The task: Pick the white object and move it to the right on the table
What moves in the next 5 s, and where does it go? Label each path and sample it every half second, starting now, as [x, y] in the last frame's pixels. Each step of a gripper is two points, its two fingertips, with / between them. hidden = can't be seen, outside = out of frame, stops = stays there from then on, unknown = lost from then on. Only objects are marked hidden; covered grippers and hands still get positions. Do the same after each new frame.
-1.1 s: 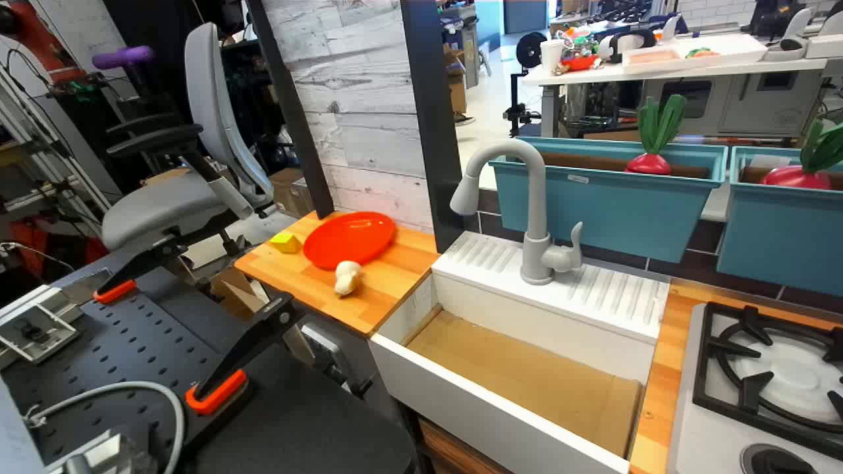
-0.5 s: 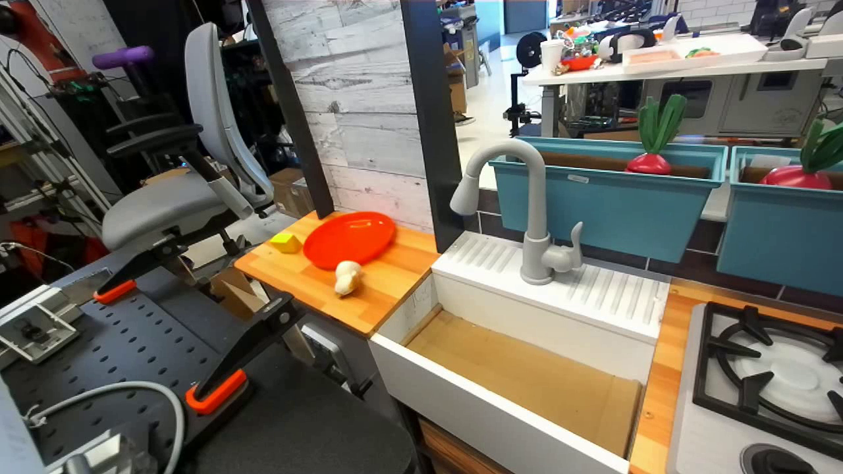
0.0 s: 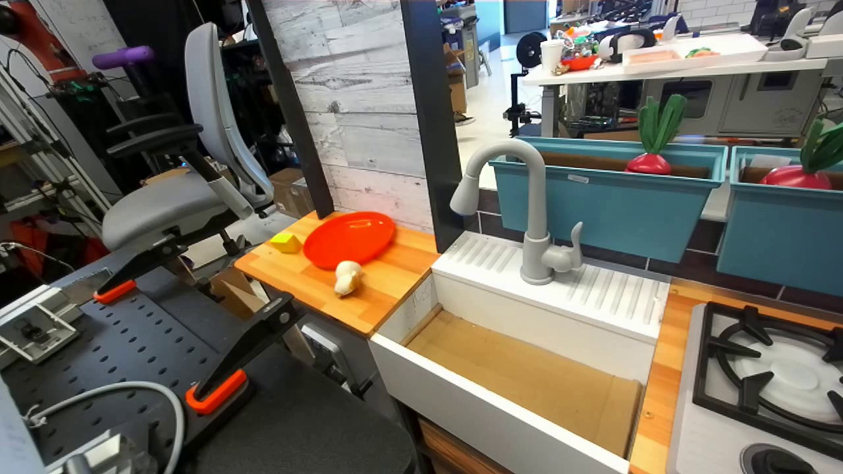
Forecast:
white toy mushroom: [348, 278] [348, 278] [348, 278] [348, 278] [348, 278] [348, 278] [348, 278] [348, 278] [353, 273] [347, 243] [306, 192]
gripper: outside outside [45, 23]/[29, 36] [159, 52]/[138, 52] [250, 114]/[225, 105] [312, 209]/[287, 191] [349, 271]/[323, 249] [357, 292]/[332, 272] [359, 287]/[349, 280] [353, 256]/[348, 253] [305, 193]/[300, 191]

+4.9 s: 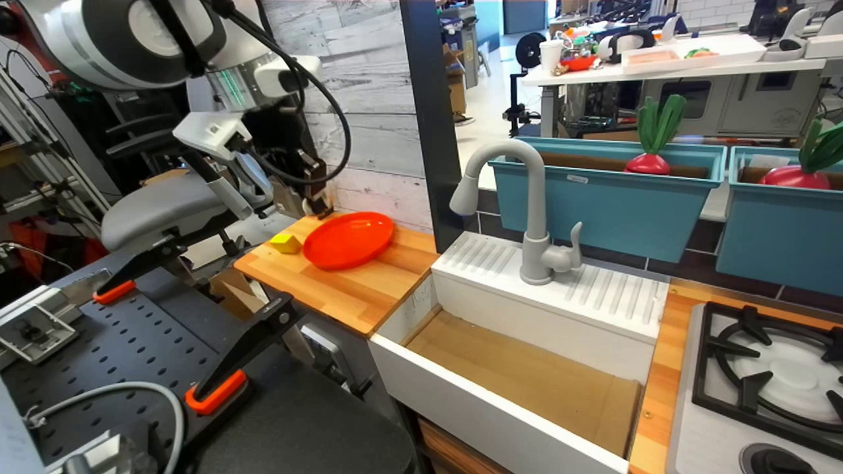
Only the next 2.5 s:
white toy mushroom: [317, 200] [274, 169] [280, 180] [297, 205] [303, 218] [308, 228]
gripper: [320, 209]/[315, 207] [273, 180]/[268, 179] [281, 189]/[275, 188] [299, 211]/[294, 210] [311, 227]/[306, 227] [315, 230]/[301, 228]

